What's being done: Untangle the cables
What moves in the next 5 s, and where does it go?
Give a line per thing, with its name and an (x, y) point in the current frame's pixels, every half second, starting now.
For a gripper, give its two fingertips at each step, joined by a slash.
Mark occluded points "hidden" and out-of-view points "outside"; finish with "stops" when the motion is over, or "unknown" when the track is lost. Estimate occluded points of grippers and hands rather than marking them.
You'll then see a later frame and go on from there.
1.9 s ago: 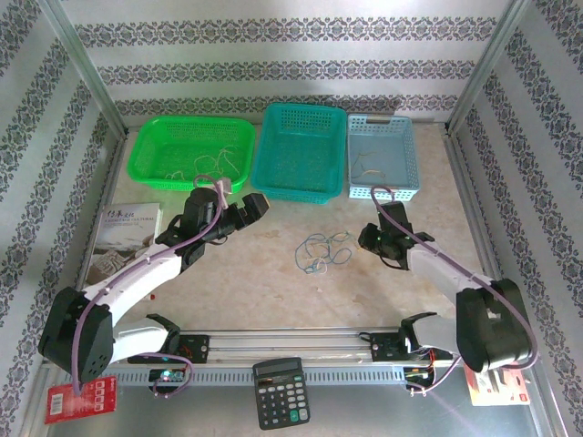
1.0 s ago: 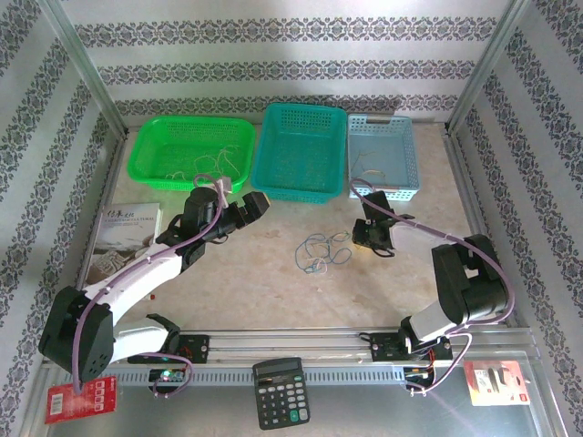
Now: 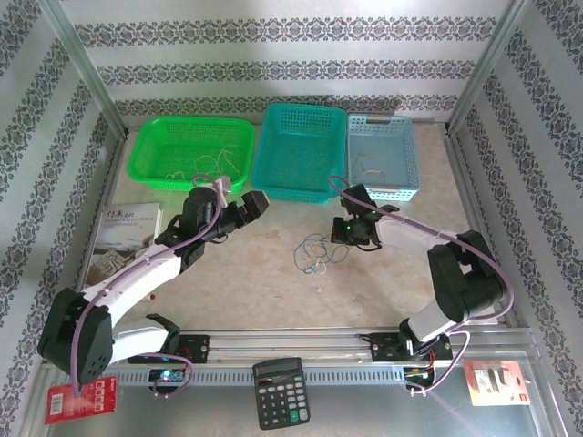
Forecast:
yellow cable: (334, 240) (334, 241) (333, 241) (333, 240) (332, 239) (326, 234) (320, 229) (315, 225) (310, 221) (304, 220) (302, 222)
robot's left gripper: (247, 211)/(267, 200) (247, 212)/(267, 200) (247, 212)/(267, 200) (247, 212)/(267, 200) (247, 212)/(267, 200) (259, 219)/(280, 211) (279, 215)/(298, 217) (297, 211)/(311, 215) (303, 213)/(310, 215) (276, 210)/(295, 213) (248, 205)/(271, 204)
robot's right gripper: (338, 236)/(339, 236) (348, 235)/(354, 237) (349, 244)/(355, 246) (352, 246)/(353, 247) (350, 228)/(351, 228) (335, 208)/(335, 208) (322, 208)/(322, 208) (315, 210)/(316, 210) (314, 189)/(314, 189) (310, 216)/(319, 217) (294, 223)/(304, 222)

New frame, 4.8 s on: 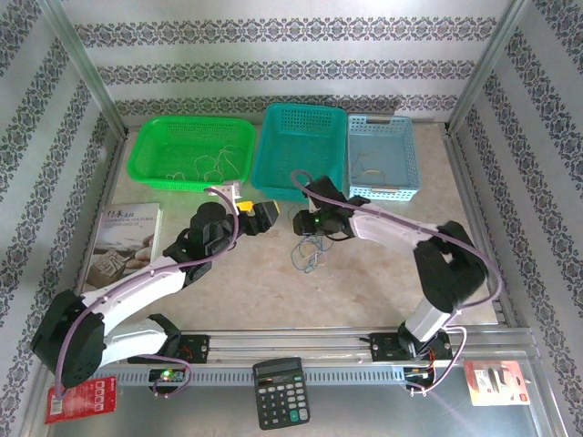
blue cable: (309, 250) (309, 252) (309, 253) (309, 255) (312, 261) stops
yellow cable: (302, 222) (302, 223) (302, 223) (302, 224) (305, 227) (307, 231) (306, 236) (306, 236) (304, 233) (305, 226) (308, 222)
white cable: (313, 259) (313, 260) (313, 261) (313, 261) (315, 269) (316, 274) stops
robot's left gripper: (253, 204)/(276, 203) (245, 207)/(268, 205) (245, 208)/(268, 205) (244, 208)/(268, 205) (247, 210)/(270, 207) (247, 210)/(270, 207) (246, 209)/(269, 206) (246, 208)/(269, 205) (246, 209)/(269, 205) (246, 211)/(269, 207) (256, 217)/(278, 214)
robot's right gripper: (299, 227)/(309, 226) (293, 221)/(302, 220) (301, 236)/(310, 235) (300, 232)/(308, 231) (314, 248)/(322, 247) (302, 225)/(313, 223) (299, 232)/(309, 230) (303, 231)/(304, 230) (298, 228)/(298, 228) (291, 204)/(291, 204) (299, 203)/(300, 203)

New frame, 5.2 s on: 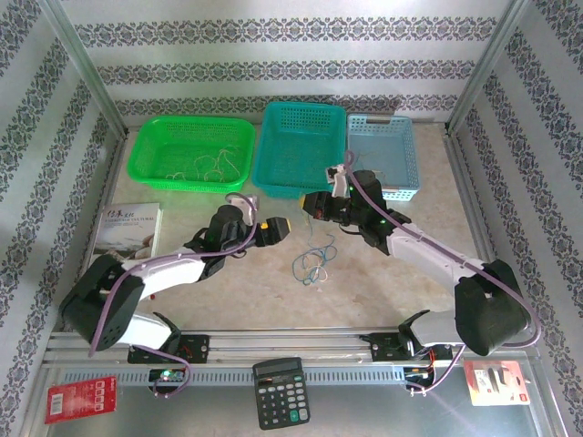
yellow cable: (309, 221) (310, 217) (313, 203) (317, 189) (322, 181) (318, 183) (313, 184) (310, 184) (309, 179) (309, 171) (309, 164)
robot's left gripper: (269, 226)/(289, 224) (297, 233)/(313, 235) (311, 238)/(318, 240) (312, 239)/(318, 240) (301, 222)/(313, 223) (302, 196)/(307, 194) (305, 189)/(308, 188) (307, 188)/(308, 188) (303, 192)/(303, 192) (295, 174)/(295, 174) (298, 175)/(298, 175)
robot's right gripper: (301, 201)/(301, 201) (305, 202)/(305, 202) (305, 198)/(306, 198) (313, 181)/(314, 181) (322, 175)/(322, 175) (320, 172)/(320, 172) (310, 177)/(310, 177) (308, 177)/(308, 178) (333, 168)/(333, 168) (332, 189)/(332, 189) (330, 190)/(332, 194)

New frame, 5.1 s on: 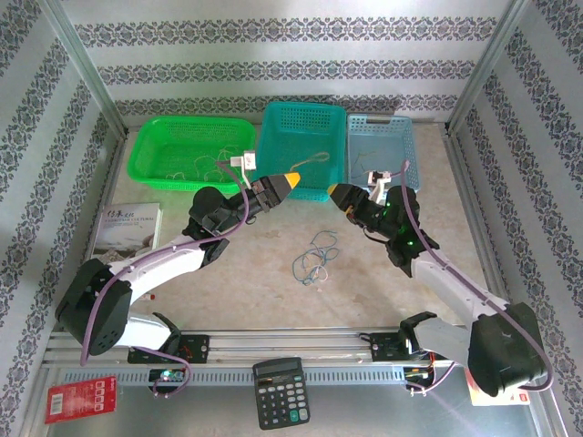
yellow cable: (309, 162) (309, 156) (309, 150) (308, 144) (310, 145) (327, 156) (346, 156) (364, 155) (369, 155) (366, 165) (366, 165)
robot's left gripper: (298, 176)/(298, 176) (298, 175)/(298, 175) (298, 170)/(298, 170) (297, 158)/(297, 158) (296, 156)/(296, 156) (295, 160)/(295, 160) (293, 164)/(294, 162) (287, 178)/(294, 176) (276, 184)/(287, 184) (272, 190)/(285, 190) (261, 209)/(280, 204)
robot's right gripper: (329, 189)/(335, 197) (324, 189)/(335, 194) (316, 172)/(327, 174) (304, 155)/(313, 158) (302, 152)/(302, 152) (356, 158)/(356, 158) (366, 140)/(366, 140) (388, 130)/(388, 130) (385, 133)/(396, 144) (380, 132)/(391, 142) (321, 201)/(334, 204)

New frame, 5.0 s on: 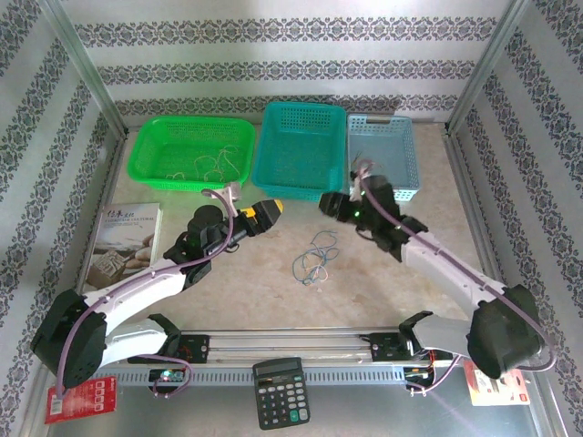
white cable: (316, 274) (316, 274) (316, 274) (307, 264) (307, 253) (307, 248) (306, 246) (304, 243) (302, 239) (299, 237) (296, 236)
robot's left gripper: (261, 209)/(280, 204) (244, 218)/(266, 208) (243, 219)/(265, 209) (243, 220)/(265, 209) (253, 225)/(274, 216) (275, 224)/(288, 217) (285, 214)/(293, 202) (298, 211)/(302, 199) stops
robot's right gripper: (322, 199)/(335, 202) (305, 256)/(314, 255) (307, 263)/(314, 261) (306, 249)/(307, 249) (310, 226)/(310, 226) (309, 221)/(309, 221) (305, 220)/(305, 220) (304, 219)/(304, 219) (304, 215)/(304, 215) (301, 215)/(302, 215) (296, 221)/(297, 221)

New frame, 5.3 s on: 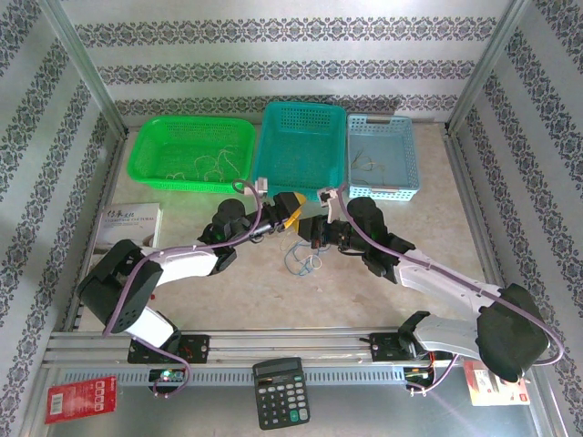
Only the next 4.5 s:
white cable: (295, 236) (293, 235) (292, 231) (293, 211) (295, 195) (295, 198) (293, 195) (292, 193) (287, 186) (281, 178)
robot's left gripper: (300, 209)/(305, 200) (299, 206)/(302, 200) (298, 201)/(298, 201) (300, 187)/(300, 187) (295, 175)/(295, 175) (293, 181)/(293, 181) (293, 182)/(293, 182) (292, 181)/(293, 181) (292, 184)/(295, 182) (294, 186)/(297, 186)
robot's right gripper: (294, 224)/(294, 224) (293, 226)/(294, 226) (295, 231)/(295, 231) (289, 222)/(289, 221) (284, 221)/(290, 220) (316, 208)/(327, 206) (304, 182)/(316, 182) (300, 177)/(305, 178) (301, 163)/(301, 163) (293, 165)/(294, 165)

